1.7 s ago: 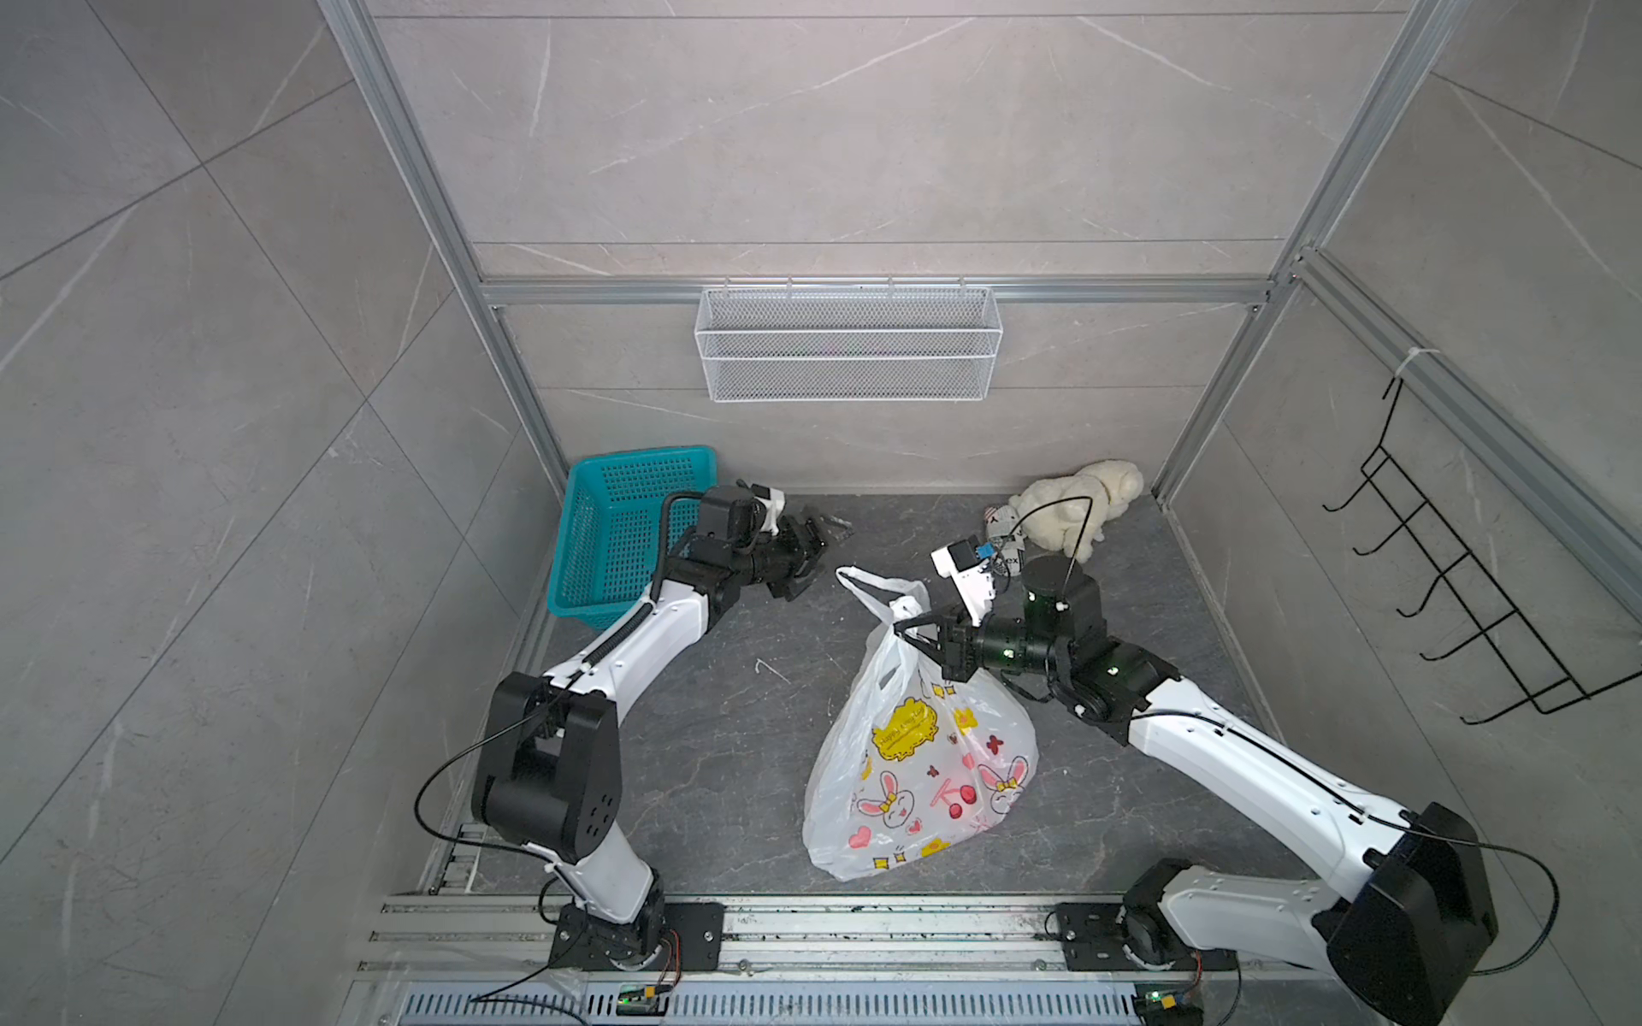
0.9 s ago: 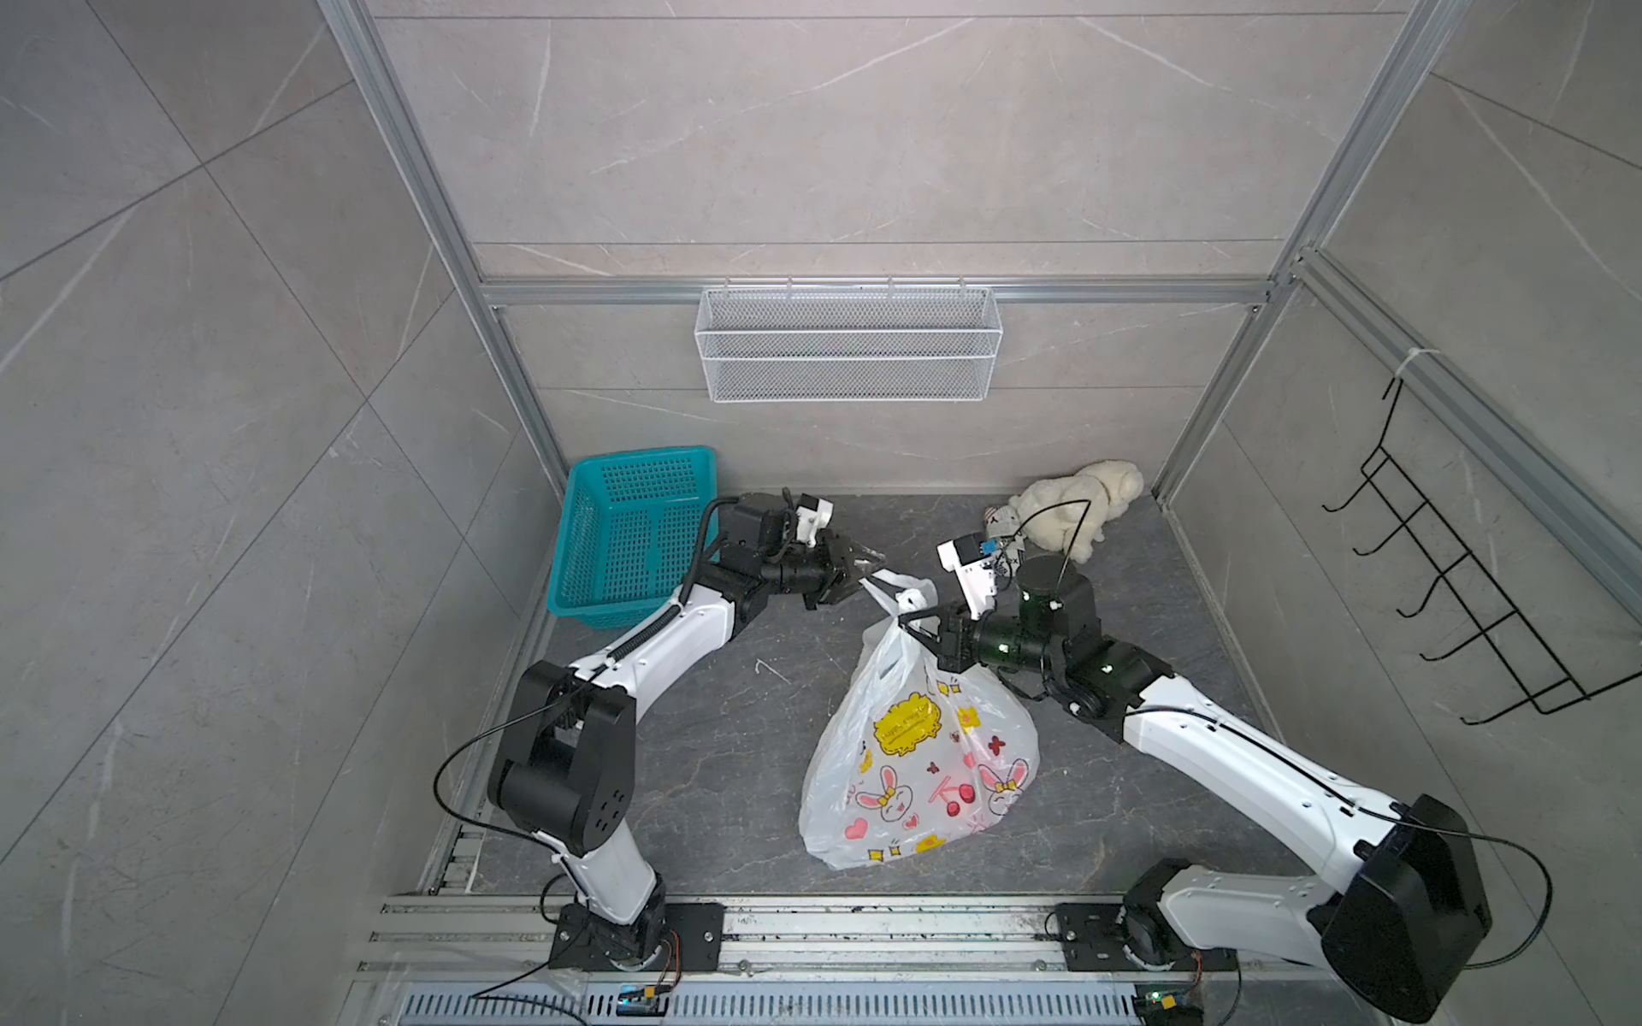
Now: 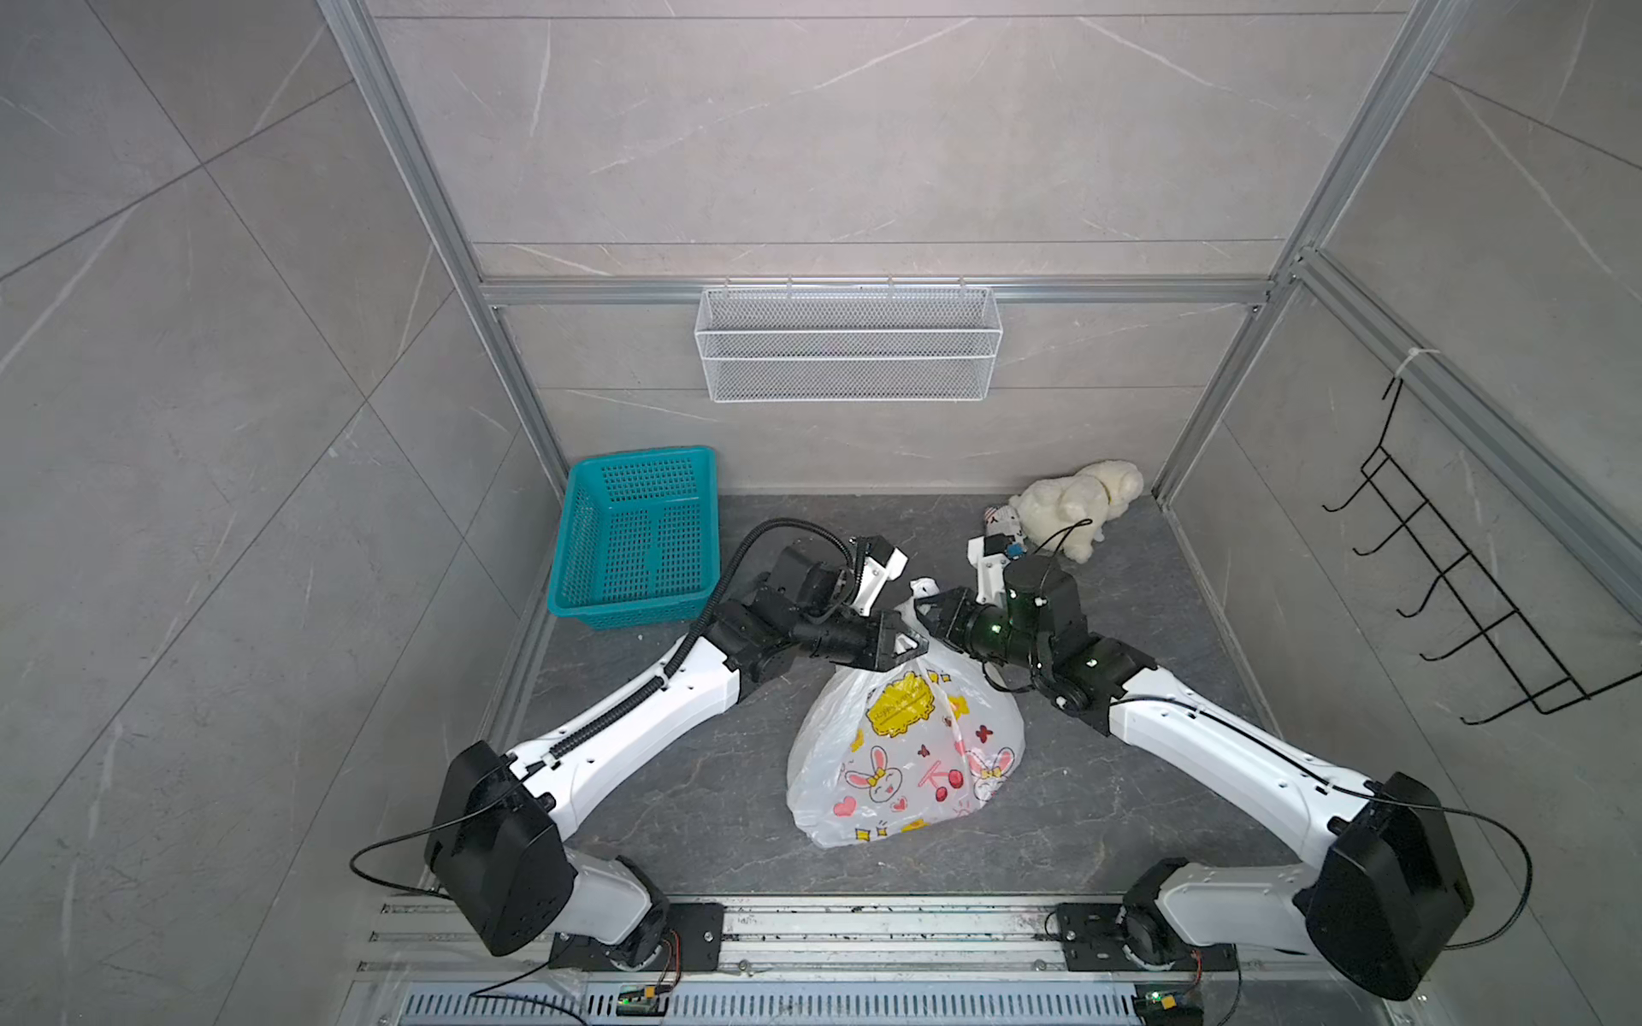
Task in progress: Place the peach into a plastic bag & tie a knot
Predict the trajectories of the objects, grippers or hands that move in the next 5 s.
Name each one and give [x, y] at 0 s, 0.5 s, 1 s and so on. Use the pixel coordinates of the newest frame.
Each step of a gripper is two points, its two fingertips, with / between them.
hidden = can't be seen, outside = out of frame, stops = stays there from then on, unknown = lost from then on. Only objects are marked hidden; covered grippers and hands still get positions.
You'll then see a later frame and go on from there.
white printed plastic bag: [906, 741] [903, 743] [900, 741] [899, 726] [899, 704] [901, 681] [908, 677] [917, 677] [922, 677] stops
robot's left gripper: [925, 648]/[926, 648] [912, 690]/[917, 692] [875, 677]/[878, 679] [873, 665]/[886, 669] [881, 643]/[894, 643] [904, 627]/[914, 626] [939, 632]/[943, 632] stops
robot's right gripper: [911, 605]/[912, 606] [904, 608]/[904, 609] [900, 629]/[901, 630] [906, 644]/[907, 645] [910, 659]/[910, 660] [909, 677]/[909, 678] [918, 687]/[924, 692] [940, 681]/[962, 689] [955, 687]/[957, 687] [939, 700]/[943, 702] [1006, 669]/[1024, 671]

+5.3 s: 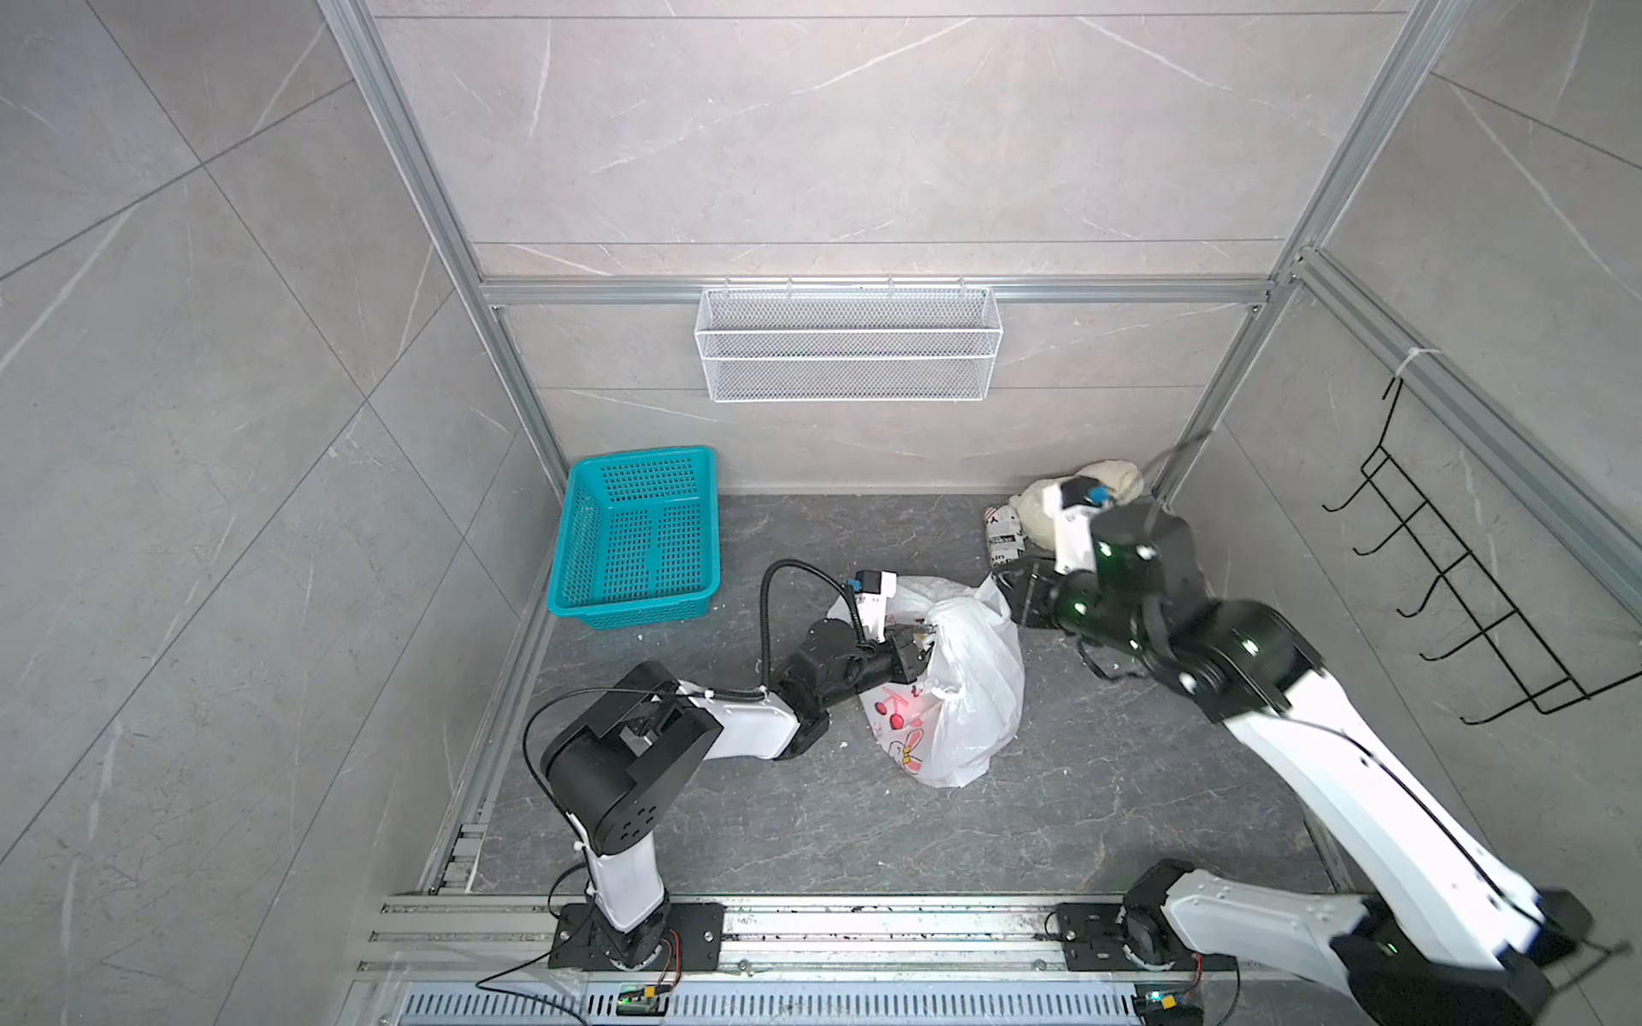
robot's left gripper: [949, 633]/[950, 633] [951, 634]/[952, 634] [953, 632]/[954, 632] [955, 631]/[956, 631] [955, 628]/[956, 628] [952, 629]/[954, 629] [951, 630]/[959, 629] [938, 622]/[953, 618] [928, 626]/[953, 624] [913, 641]/[943, 643] [869, 614]/[908, 615]
robot's right gripper: [995, 573]/[1005, 574] [976, 592]/[977, 592] [996, 592]/[997, 592] [972, 627]/[976, 627] [951, 639]/[960, 644] [942, 624]/[949, 633] [940, 622]/[946, 630] [951, 618]/[952, 619] stops

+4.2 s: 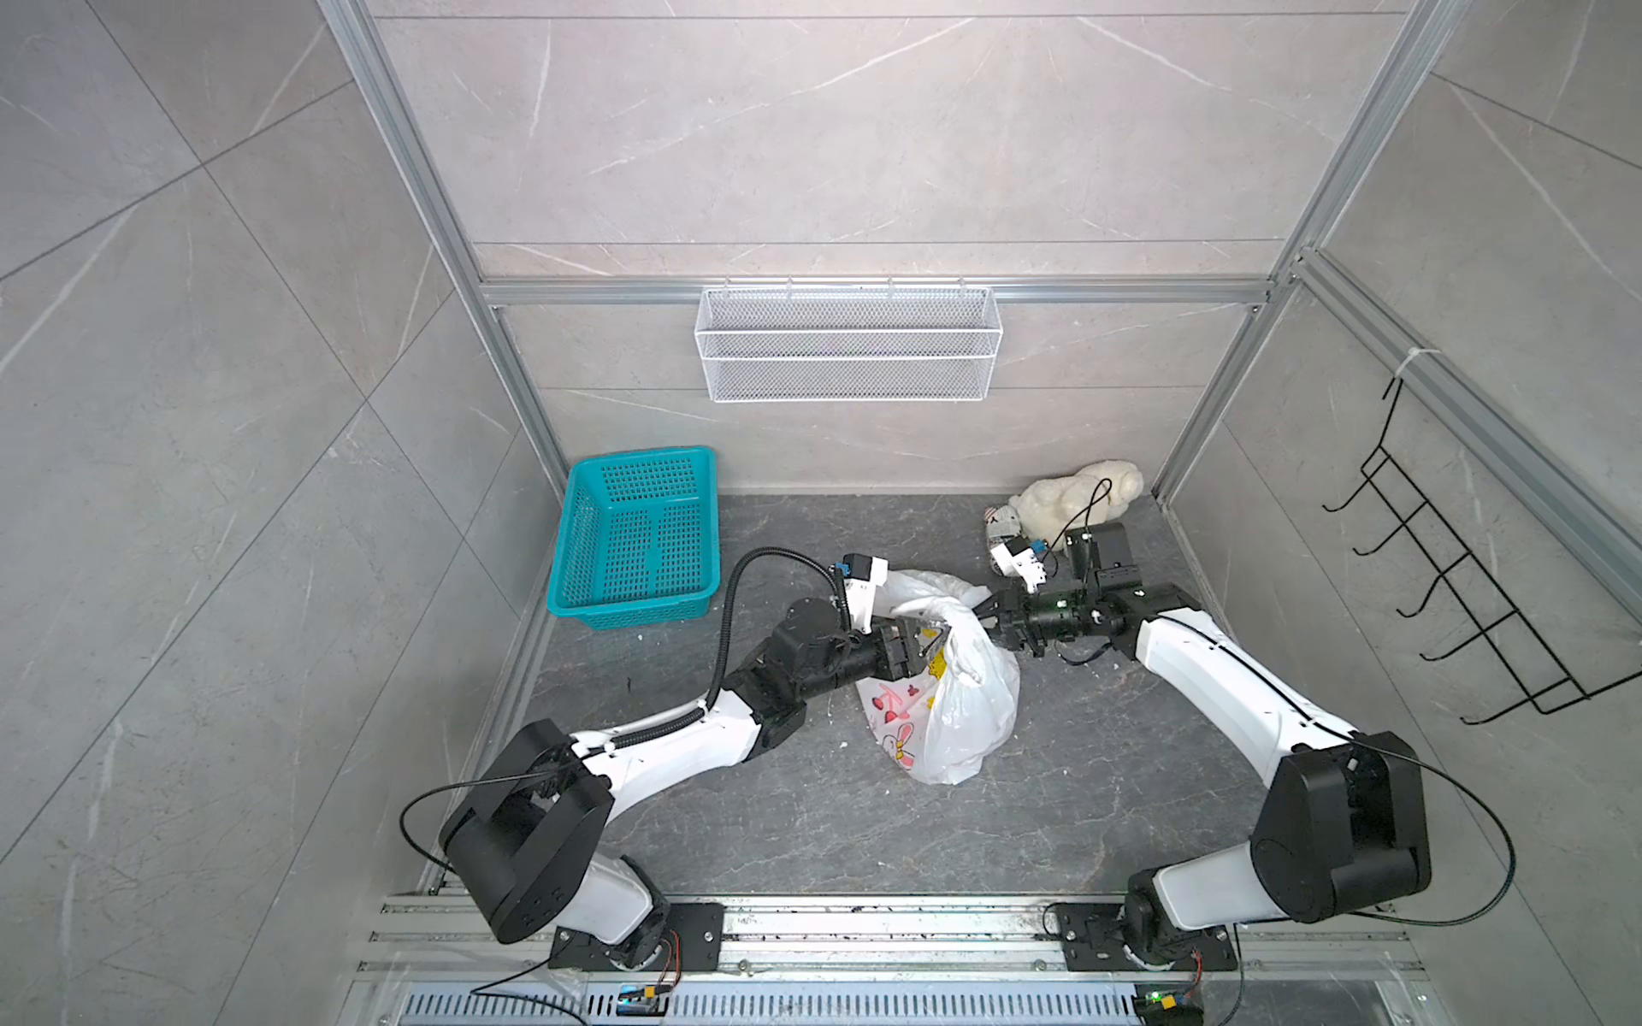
robot's left gripper: [923, 628]/[951, 630] [894, 638]/[927, 637] [859, 595]/[899, 590] [886, 627]/[898, 624] [916, 646]/[922, 643] [938, 658]/[943, 654] [952, 653]/[957, 649] [956, 650]/[963, 643] [951, 647]/[964, 634] [922, 640]/[941, 624] [923, 688]/[947, 681]
robot's right gripper: [954, 626]/[955, 626] [954, 622]/[955, 623] [954, 622]/[954, 623] [954, 624]/[955, 625] [956, 630]/[956, 631] [952, 646]/[960, 652] [942, 652]/[954, 659] [946, 652]/[951, 655] [957, 637]/[958, 638] [966, 638]/[967, 638] [973, 631]/[974, 632]

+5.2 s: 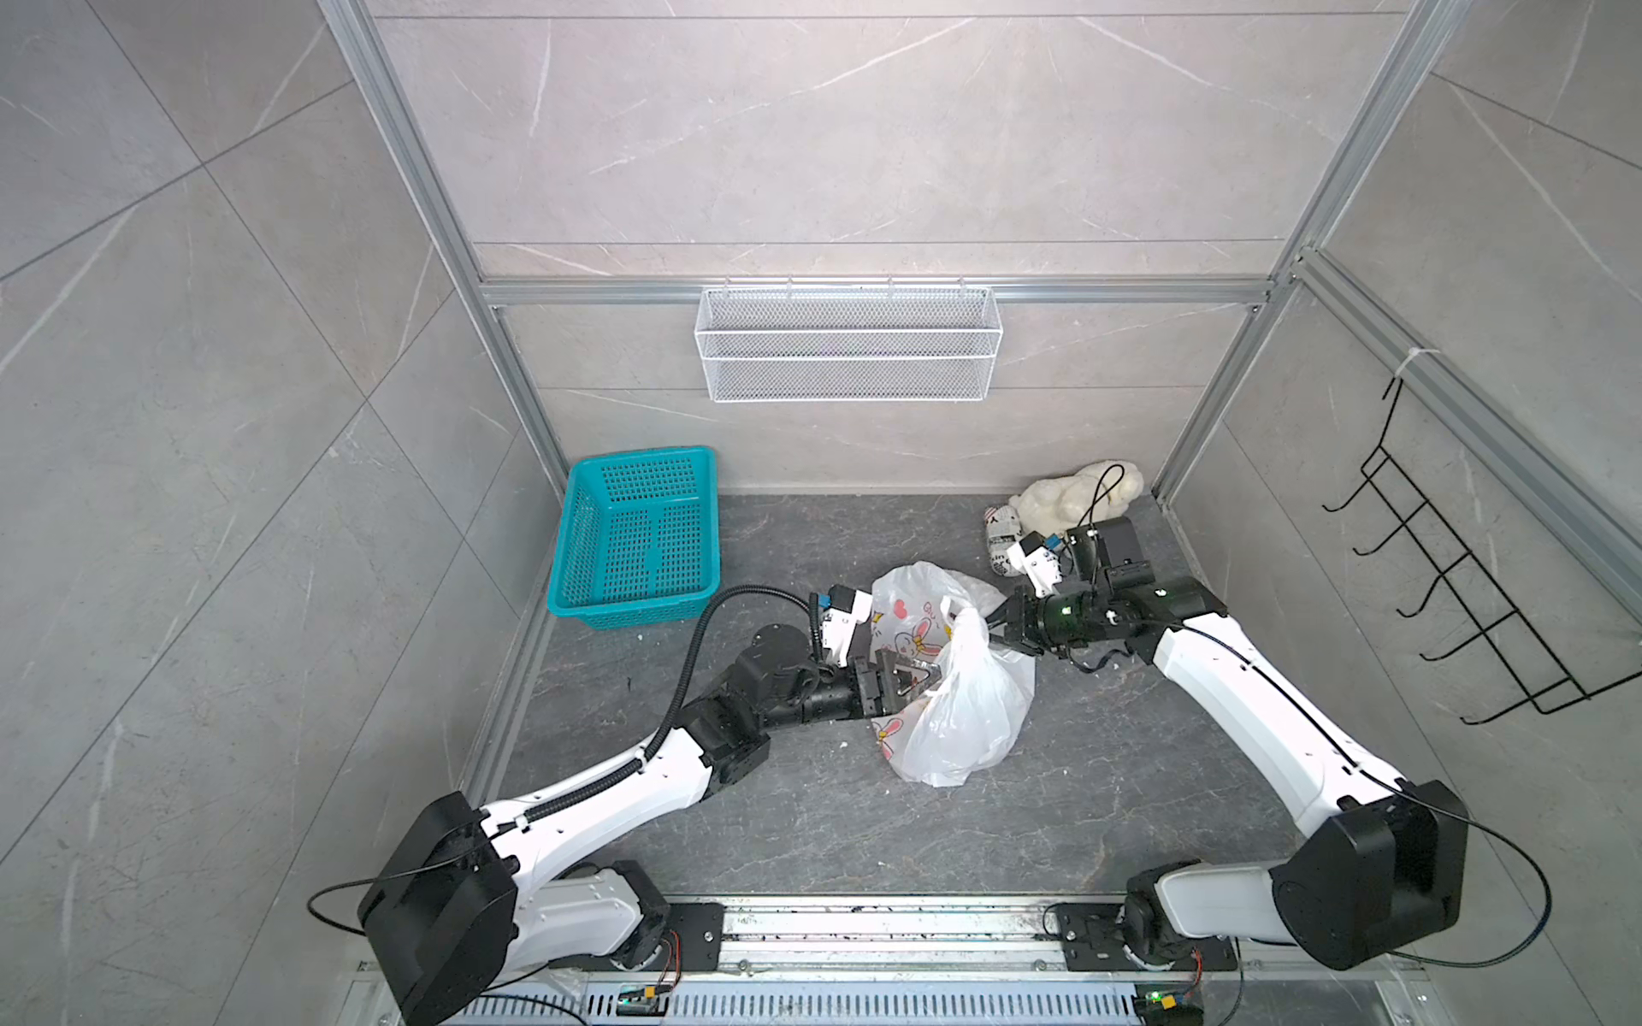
white printed plastic bag: [949, 677] [960, 677] [951, 672] [942, 667] [906, 626] [855, 626] [848, 628] [849, 630] [880, 608] [911, 622] [942, 628]
robot's left gripper: [914, 680]/[940, 675] [940, 680]/[942, 680] [887, 653]/[889, 653] [864, 621]/[865, 621] [795, 589]/[797, 588] [731, 604]/[732, 603] [748, 600]/[749, 599] [756, 600]/[757, 600] [761, 590]/[762, 590] [782, 594]/[783, 594] [772, 601]/[782, 595]
robot's right gripper: [975, 632]/[977, 632] [985, 635]/[985, 635] [990, 635]/[992, 636] [985, 634]/[985, 634] [1019, 611]/[1019, 612] [1037, 620]/[1037, 621] [892, 642]/[925, 643] [888, 615]/[899, 615] [963, 583]/[963, 584] [1042, 606]/[1042, 607] [1053, 625]/[1053, 626]

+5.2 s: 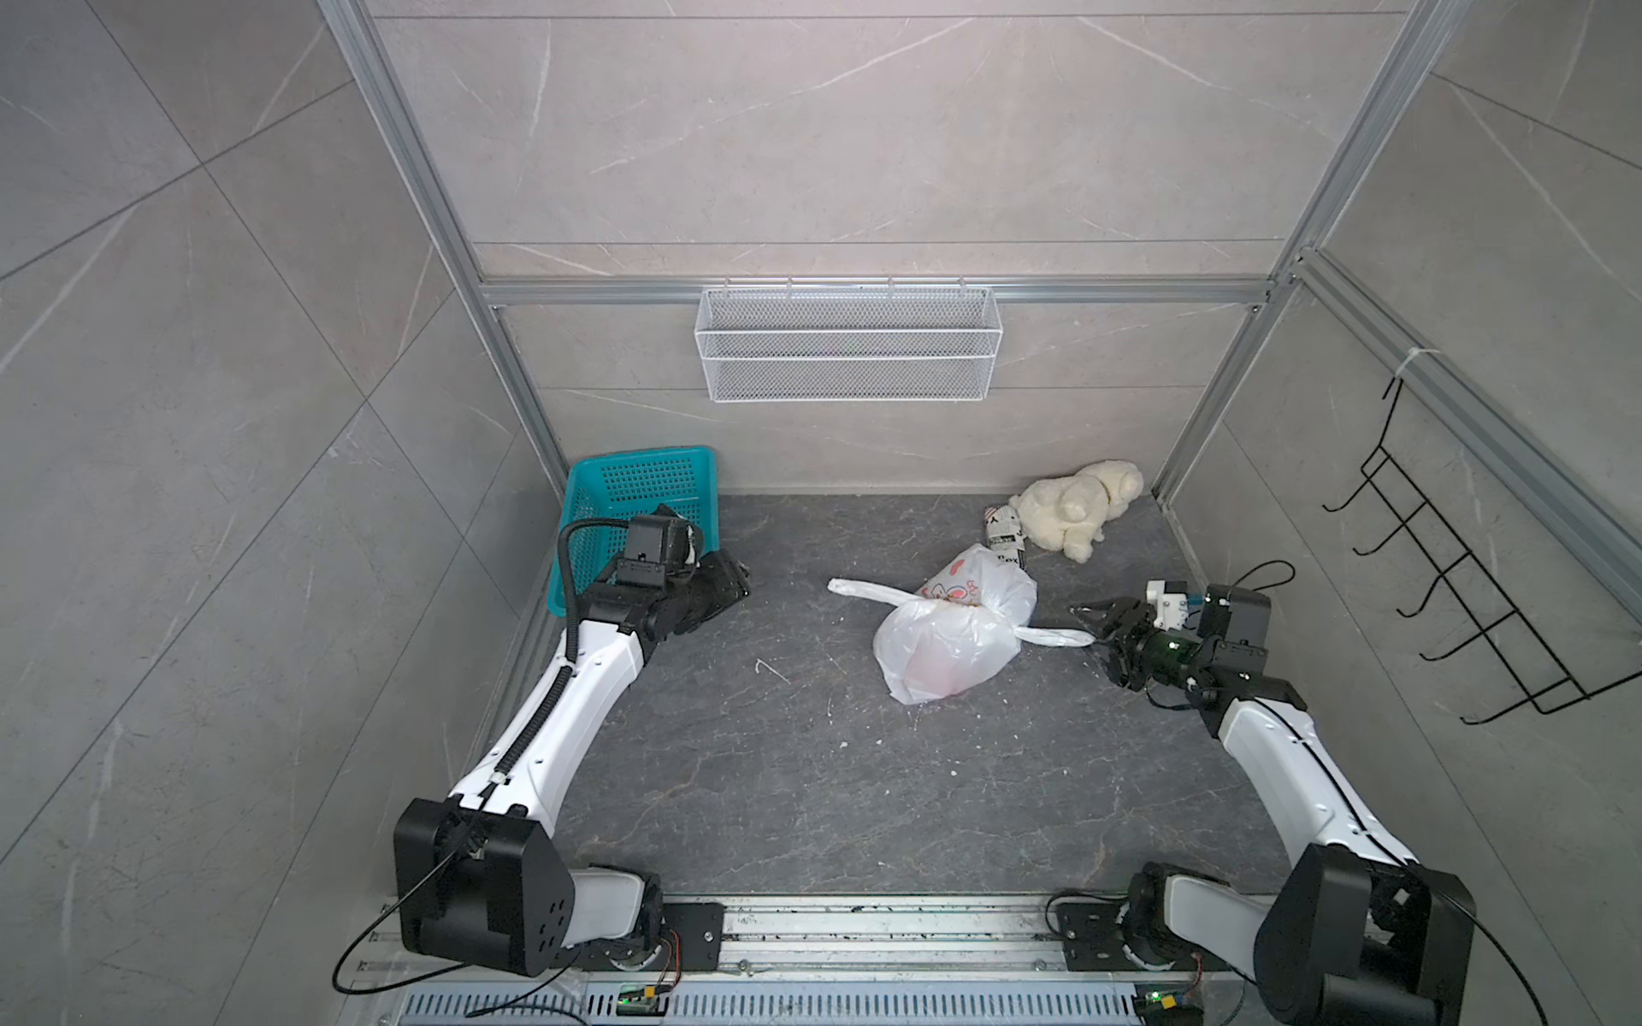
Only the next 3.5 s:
robot's left gripper: [720, 597]/[753, 576] [700, 589]/[755, 559] [597, 598]/[664, 564] [557, 680]/[618, 643] [593, 666]/[655, 646] [635, 658]/[697, 655] [621, 643]/[683, 636] [622, 643]/[683, 636]
robot's right gripper: [1070, 609]/[1078, 637] [1115, 598]/[1157, 645] [1111, 596]/[1168, 638] [1117, 637]/[1174, 672] [1086, 640]/[1145, 659] [1055, 638]/[1117, 645] [1045, 621]/[1108, 627] [1044, 623]/[1107, 628]

